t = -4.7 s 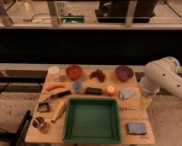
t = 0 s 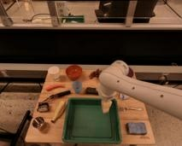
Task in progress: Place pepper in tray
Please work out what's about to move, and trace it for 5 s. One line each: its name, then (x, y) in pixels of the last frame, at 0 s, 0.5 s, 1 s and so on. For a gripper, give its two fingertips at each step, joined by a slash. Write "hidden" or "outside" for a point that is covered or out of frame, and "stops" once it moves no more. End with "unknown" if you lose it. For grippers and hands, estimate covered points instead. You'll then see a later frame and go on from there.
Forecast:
robot's right gripper: (104, 110)/(96, 89) (84, 108)/(75, 89) (79, 108)/(70, 90) (73, 110)/(63, 92) (73, 109)/(63, 91) (70, 99)/(60, 83) (66, 96)/(56, 81) (65, 93)/(54, 78) (64, 95)/(54, 80) (63, 92)/(54, 78) (62, 92)/(53, 77)

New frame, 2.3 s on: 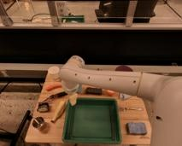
robot's right gripper: (72, 103)/(61, 86) (68, 97)/(58, 81) (66, 95)/(55, 80) (64, 93)/(54, 78) (63, 93)/(53, 79) (63, 93)/(54, 78) (62, 91)/(54, 77) (61, 91)/(53, 77) (61, 90)/(54, 76) stops

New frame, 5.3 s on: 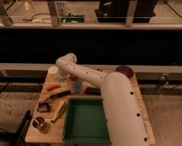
robot's right gripper: (61, 90)/(55, 76) (60, 88)/(57, 78) (61, 88)/(56, 74) (61, 89)/(56, 75) (61, 90)/(56, 76) (58, 91)/(52, 78) (57, 91)/(51, 78) (57, 90)/(52, 78) (58, 90)/(52, 79) (57, 88)/(53, 81) (56, 86)/(54, 80)

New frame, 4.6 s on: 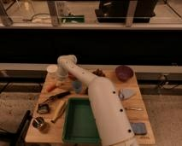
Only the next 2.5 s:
red-orange chili pepper: (55, 86) (56, 84) (57, 83) (58, 84) (67, 94) (84, 101)
robot's right gripper: (56, 87)/(53, 81) (56, 86)/(54, 80) (56, 80)/(54, 75) (61, 85)/(59, 78) (69, 96)/(67, 89) (89, 101)/(89, 94)

